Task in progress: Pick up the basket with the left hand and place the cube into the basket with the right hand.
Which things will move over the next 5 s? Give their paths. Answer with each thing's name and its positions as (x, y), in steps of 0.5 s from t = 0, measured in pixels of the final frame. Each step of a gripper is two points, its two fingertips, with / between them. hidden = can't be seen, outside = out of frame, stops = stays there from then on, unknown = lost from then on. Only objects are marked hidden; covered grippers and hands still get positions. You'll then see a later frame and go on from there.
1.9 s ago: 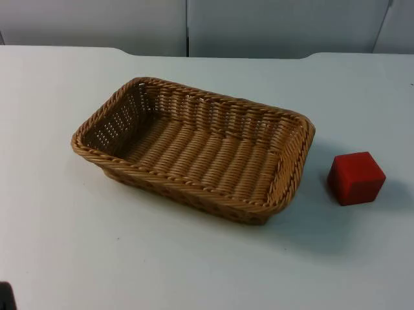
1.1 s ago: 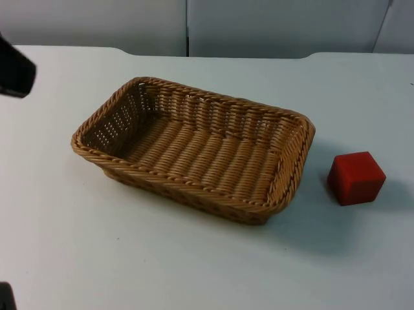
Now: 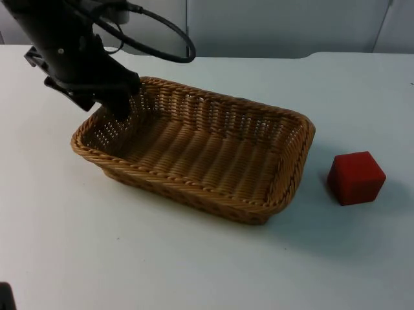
brown wicker basket: (196, 151) (198, 154) (190, 144) (184, 108) (186, 88) (192, 84) (191, 84) (191, 85) (191, 85) (191, 81) (189, 65)
robot's left gripper: (95, 109)/(124, 118) (103, 128)/(111, 131) (94, 107)/(101, 108) (93, 64)/(100, 64) (89, 46)/(97, 44) (93, 44)/(101, 43) (94, 44)/(101, 43) (94, 44)/(101, 42) (94, 44)/(101, 42) (94, 43)/(101, 41) (95, 31)/(103, 30)

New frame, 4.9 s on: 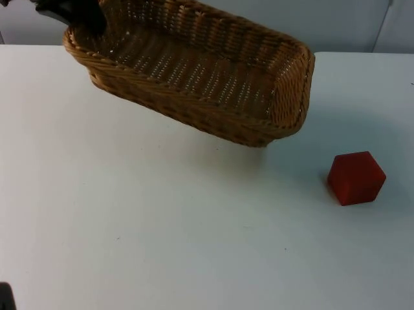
brown wicker basket: (191, 66) (180, 60) (184, 56) (186, 65) (181, 83) (177, 95) (183, 92) (202, 75) (208, 54) (197, 30) (191, 19)
robot's left gripper: (95, 30)/(103, 28) (78, 34)/(85, 30) (83, 38)/(90, 34) (82, 46)/(89, 42) (74, 61)/(81, 58) (74, 62)/(81, 59) (74, 62)/(81, 59) (107, 48)/(114, 44) (105, 39)/(112, 35) (97, 14)/(104, 10) (94, 8)/(101, 4)

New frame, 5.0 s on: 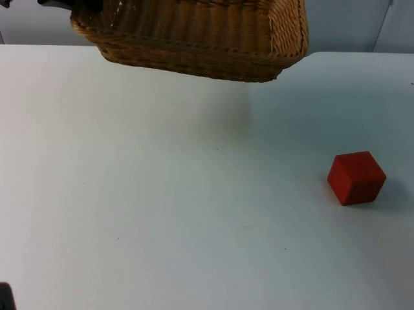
brown wicker basket: (191, 19) (191, 20) (193, 22) (201, 39) stops
robot's left gripper: (94, 8)/(101, 4) (94, 8)/(101, 4) (96, 12)/(103, 8) (101, 24)/(108, 20) stops
robot's right gripper: outside outside outside outside outside outside (386, 179)/outside (352, 122)/(402, 130) (313, 152)/(360, 154) (318, 154)/(366, 153) (320, 118)/(369, 117)

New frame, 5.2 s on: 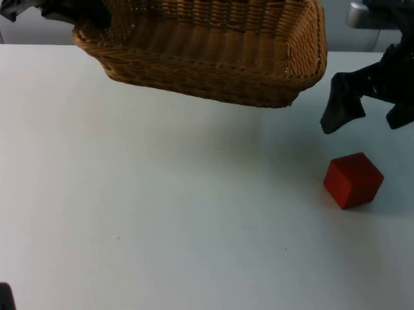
brown wicker basket: (202, 41) (202, 41) (202, 41) (201, 42) (202, 41) (200, 40) (196, 38) (190, 44) (190, 47) (199, 45) (204, 44)
red cube: (353, 180) (353, 180) (353, 180) (350, 179) (335, 176) (335, 176) (334, 176) (333, 174) (332, 172) hidden hidden
robot's left gripper: (102, 25)/(108, 21) (102, 25)/(108, 21) (102, 25)/(108, 21) (102, 25)/(108, 21) (102, 25)/(108, 21) (103, 24)/(110, 20) (93, 25)/(99, 22) (91, 26)/(98, 22) (97, 25)/(104, 21) (103, 26)/(110, 23) (104, 26)/(111, 22)
robot's right gripper: (333, 127)/(384, 124) (338, 143)/(390, 142) (328, 171)/(380, 171) (340, 163)/(363, 164) (369, 135)/(370, 135) (342, 167)/(394, 164) (303, 171)/(351, 168) (299, 180)/(342, 176) (328, 157)/(358, 154) (404, 25)/outside outside

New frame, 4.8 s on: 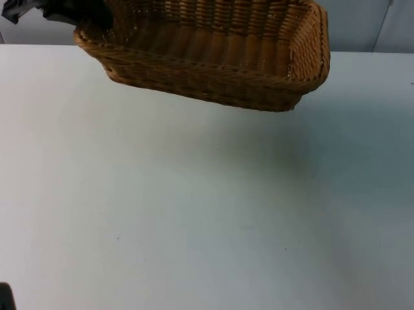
brown wicker basket: (204, 44) (205, 44) (206, 43) (204, 51) (202, 52) (201, 43) (224, 97) (227, 129) (226, 150) stops
red cube: hidden (301, 0) (276, 26) (253, 61) (248, 68) (245, 61) (264, 114) (263, 148) (257, 172) stops
robot's left gripper: (103, 26)/(110, 23) (104, 26)/(111, 22) (105, 26)/(111, 22) (104, 28)/(111, 24) (104, 29)/(111, 25) (103, 22)/(109, 18) (130, 71)/(136, 67) (135, 111)/(149, 106) (97, 64)/(127, 60) outside outside
robot's right gripper: outside outside (259, 18)/(288, 20) outside outside outside stops

